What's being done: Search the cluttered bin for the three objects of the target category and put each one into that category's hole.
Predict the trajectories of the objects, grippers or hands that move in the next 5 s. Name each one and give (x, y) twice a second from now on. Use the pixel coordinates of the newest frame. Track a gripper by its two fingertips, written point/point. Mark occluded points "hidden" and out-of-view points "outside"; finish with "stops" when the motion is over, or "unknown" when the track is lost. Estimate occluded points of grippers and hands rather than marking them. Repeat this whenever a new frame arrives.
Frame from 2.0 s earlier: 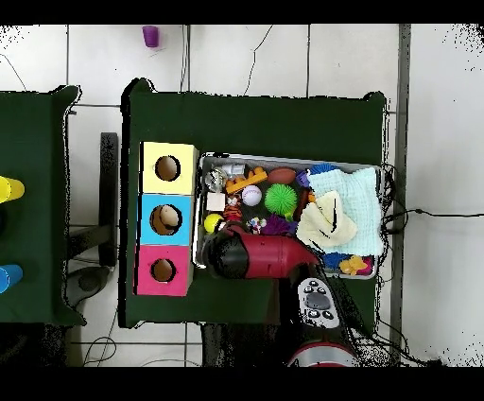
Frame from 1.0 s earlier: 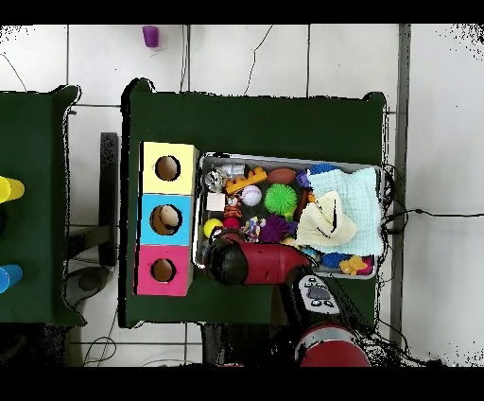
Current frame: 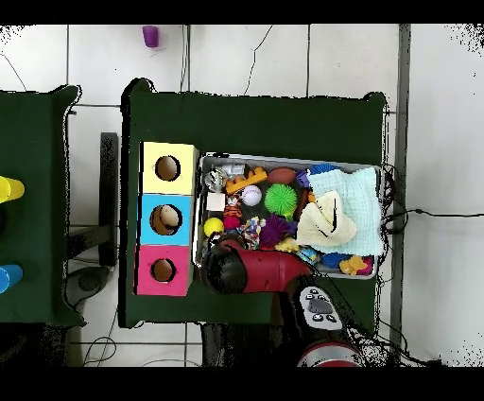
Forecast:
gripper: (226, 233)/(239, 236) (225, 235)/(239, 238) (227, 233)/(236, 235) (231, 234)/(232, 234) (232, 234)/(233, 234) (230, 251)/(231, 251) (225, 265)/(226, 265) (216, 253)/(217, 253) (208, 245)/(209, 246) (188, 238)/(189, 239) (171, 236)/(172, 237)

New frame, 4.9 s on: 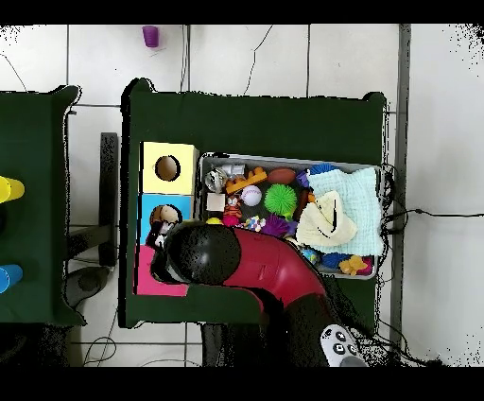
small blue patterned wrapper: hidden hidden hidden hidden hidden hidden hidden (158, 210) (160, 211) (163, 215) (169, 216)
gripper: (171, 236)/(173, 237) (169, 231)/(171, 232) (166, 216)/(167, 216) (159, 205)/(160, 205) (149, 200)/(150, 200) (145, 191)/(146, 192) (148, 197)/(149, 197) (162, 194)/(163, 194) (165, 194)/(166, 194) (162, 199)/(163, 199) (162, 208)/(163, 208)

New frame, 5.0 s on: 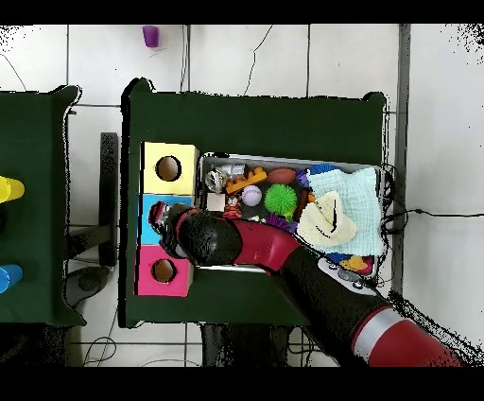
gripper: (162, 208)/(163, 208) (163, 209)/(163, 209) (157, 212)/(162, 213) (153, 225)/(167, 228) (154, 230)/(169, 233) (159, 236)/(175, 238) (161, 242)/(177, 243) (174, 224)/(190, 225) (199, 204)/(215, 206) (220, 203)/(236, 206) (243, 212)/(259, 214)

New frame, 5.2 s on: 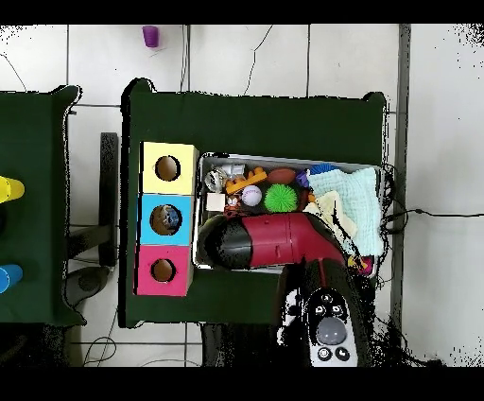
gripper: (249, 217)/(265, 218) (252, 222)/(268, 222) (258, 220)/(272, 221) (272, 215)/(287, 217) (271, 209)/(286, 211) (270, 205)/(285, 205) (275, 201)/(290, 201) (281, 201)/(296, 201) (293, 196)/(309, 195) (311, 199)/(327, 198) (323, 204)/(338, 203)

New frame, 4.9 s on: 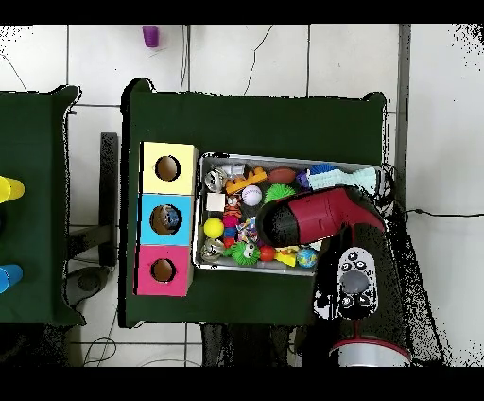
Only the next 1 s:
gripper: (315, 201)/(330, 200) (327, 208)/(343, 207) (333, 220)/(348, 219)

